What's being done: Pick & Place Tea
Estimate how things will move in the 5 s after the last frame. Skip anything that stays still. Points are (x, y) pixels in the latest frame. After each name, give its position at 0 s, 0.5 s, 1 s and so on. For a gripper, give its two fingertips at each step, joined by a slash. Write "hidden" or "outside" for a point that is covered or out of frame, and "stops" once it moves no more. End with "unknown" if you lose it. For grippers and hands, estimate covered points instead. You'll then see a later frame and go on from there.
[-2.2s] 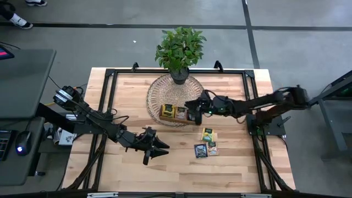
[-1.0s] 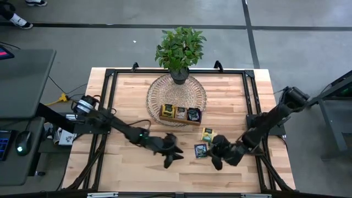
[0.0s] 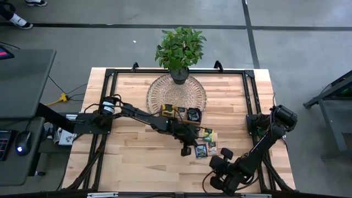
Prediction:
robot's right gripper: (210, 166)/(210, 166) (210, 165)/(210, 165) (209, 167)/(209, 167) (207, 166)/(210, 163) (199, 166)/(201, 164) (208, 163)/(210, 162) (225, 178)/(225, 178) (217, 162)/(217, 162) (215, 175)/(215, 175) (200, 180)/(200, 180) (191, 179)/(191, 179)

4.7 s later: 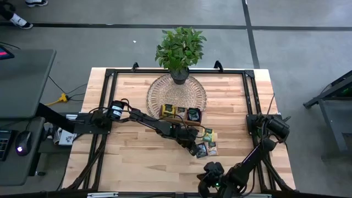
robot's right gripper: (198, 177)/(198, 177) (180, 174)/(180, 174) (190, 154)/(190, 154) (190, 150)/(190, 150) (196, 158)/(196, 158) (201, 166)/(201, 166) (194, 155)/(194, 155) (194, 154)/(194, 154) (194, 154)/(194, 154) (191, 151)/(191, 151) (178, 167)/(178, 167)

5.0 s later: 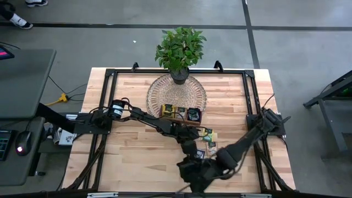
robot's right gripper: (178, 167)/(178, 167) (197, 187)/(197, 187) (203, 180)/(202, 178) (197, 172)/(198, 168) (200, 162)/(201, 157) (201, 162)/(202, 157) (201, 163)/(203, 158) (200, 164)/(202, 160) (200, 163)/(200, 163) (199, 166)/(199, 166) (203, 164)/(203, 164)

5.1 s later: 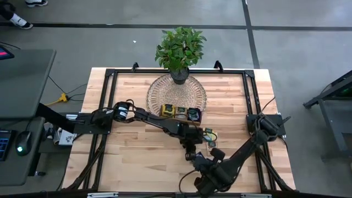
dark blue tea packet: (198, 159) (198, 160) (198, 160) (199, 160) (199, 158) (199, 158) (199, 158) (199, 158) (199, 158) (199, 163) (200, 168)
robot's left gripper: (195, 151)/(195, 151) (194, 151)/(194, 151) (203, 153)/(203, 153) (200, 155)/(200, 155) (197, 150)/(197, 150) (197, 150)/(197, 150) (197, 150)/(197, 150) (197, 150)/(197, 150) (196, 151)/(196, 151) (195, 153)/(195, 153) (200, 147)/(200, 147)
robot's right gripper: (204, 164)/(204, 164) (209, 170)/(209, 170) (207, 175)/(207, 175) (207, 174)/(207, 174) (199, 172)/(199, 172) (198, 168)/(198, 162) (198, 166)/(198, 160) (197, 162)/(197, 156) (198, 160)/(198, 158) (196, 166)/(196, 166) (201, 172)/(201, 172)

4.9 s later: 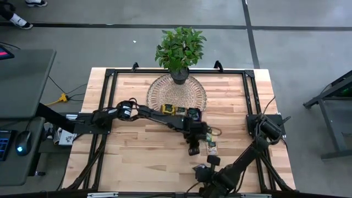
dark blue tea packet: (200, 168) (203, 168) (210, 163) (218, 157) (212, 144) (199, 123) (191, 103) (188, 100) (185, 99) (185, 99) (183, 95)
robot's left gripper: (199, 150)/(199, 150) (199, 136)/(199, 136) (199, 121)/(199, 121) (199, 114)/(199, 114) (191, 124)/(191, 124) (178, 111)/(178, 111) (178, 109)/(178, 109) (184, 114)/(184, 114) (185, 115)/(185, 115) (180, 105)/(183, 109) (179, 104)/(185, 111)
robot's right gripper: (200, 171)/(200, 171) (205, 168)/(205, 168) (214, 161)/(214, 161) (222, 154)/(222, 154) (224, 151)/(224, 151) (201, 123)/(201, 123) (194, 105)/(194, 105) (189, 98)/(189, 98) (187, 101)/(187, 101) (187, 100)/(187, 100) (185, 96)/(185, 96)

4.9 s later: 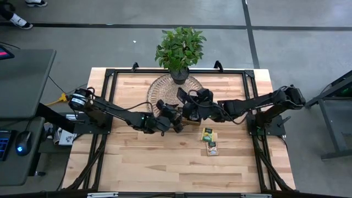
dark blue tea packet: (183, 95) (183, 95) (183, 93) (182, 93) (182, 92) (184, 95) (184, 96) (186, 101) (187, 105) (191, 112) (193, 114)
robot's left gripper: (179, 104)/(185, 111) (174, 97)/(182, 103) (176, 94)/(184, 100) (177, 94)/(184, 100) (178, 93)/(185, 99) (181, 93)/(188, 99) (179, 91)/(187, 97) (182, 93)/(184, 95) (183, 96)/(183, 96) (183, 99)/(183, 99) (188, 107)/(188, 107)
robot's right gripper: (185, 96)/(185, 96) (185, 96)/(185, 96) (185, 93)/(185, 93) (184, 93)/(184, 93) (182, 92)/(182, 92) (182, 93)/(182, 93) (182, 93)/(182, 93) (182, 94)/(182, 94) (181, 95)/(181, 95) (177, 98)/(179, 96) (188, 106)/(189, 100)

